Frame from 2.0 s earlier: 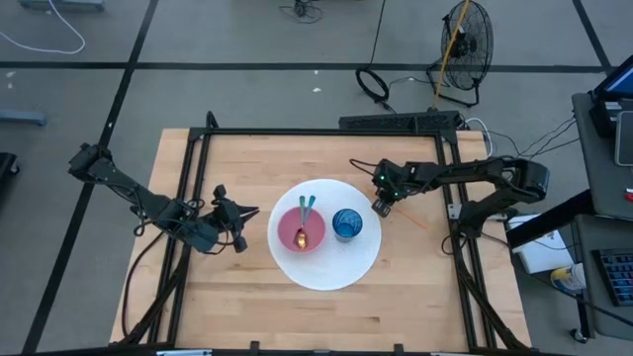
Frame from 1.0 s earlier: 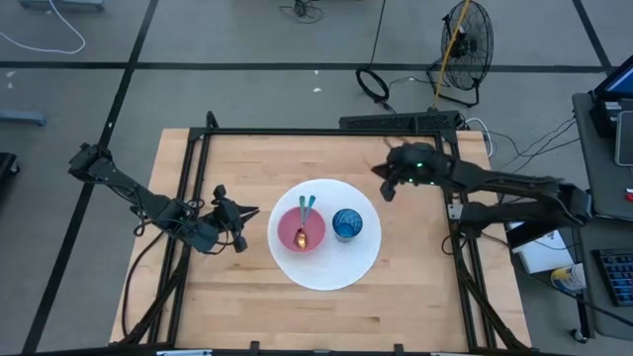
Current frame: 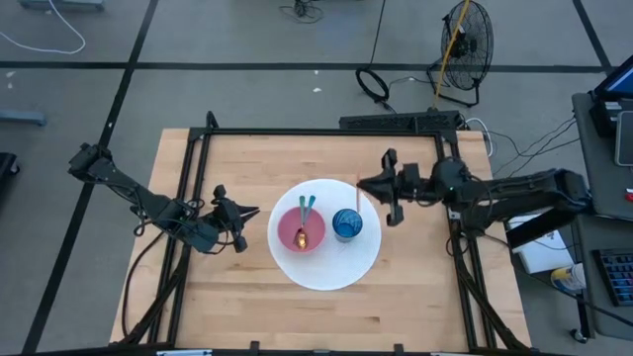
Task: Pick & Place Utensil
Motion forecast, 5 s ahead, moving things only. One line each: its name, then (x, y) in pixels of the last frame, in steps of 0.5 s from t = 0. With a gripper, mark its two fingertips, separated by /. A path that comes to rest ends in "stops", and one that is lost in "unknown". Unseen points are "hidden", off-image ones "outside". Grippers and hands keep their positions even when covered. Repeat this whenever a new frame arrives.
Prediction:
orange straw: (358, 194) (357, 204) (356, 212) (356, 213) (353, 213) (350, 213) (349, 214) (350, 213) (349, 211) (346, 207) (342, 204)
robot's right gripper: (358, 182)/(358, 181) (342, 207)/(342, 207) (361, 205)/(361, 204) (357, 206)/(357, 205) (351, 206)/(351, 205) (348, 205)/(348, 205) (347, 207)/(347, 206) (347, 210)/(347, 203) (351, 209)/(352, 192) (358, 207)/(359, 186) (365, 214)/(366, 192)

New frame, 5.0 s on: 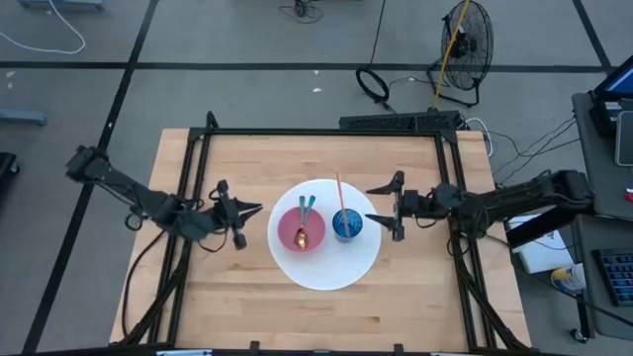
robot's left gripper: (262, 204)/(263, 207) (261, 200)/(261, 202) (257, 194)/(257, 196) (255, 196)/(255, 198) (255, 199)/(255, 202) (252, 200)/(252, 202) (247, 199)/(247, 201) (247, 200)/(247, 202) (248, 200)/(248, 203) (248, 201)/(248, 203) (248, 206)/(248, 208)
robot's right gripper: (365, 214)/(366, 192) (377, 216)/(378, 195) (389, 218)/(388, 198) (384, 221)/(383, 202) (385, 227)/(382, 207) (392, 223)/(389, 202) (400, 221)/(397, 200) (403, 222)/(400, 201) (399, 220)/(397, 200) stops

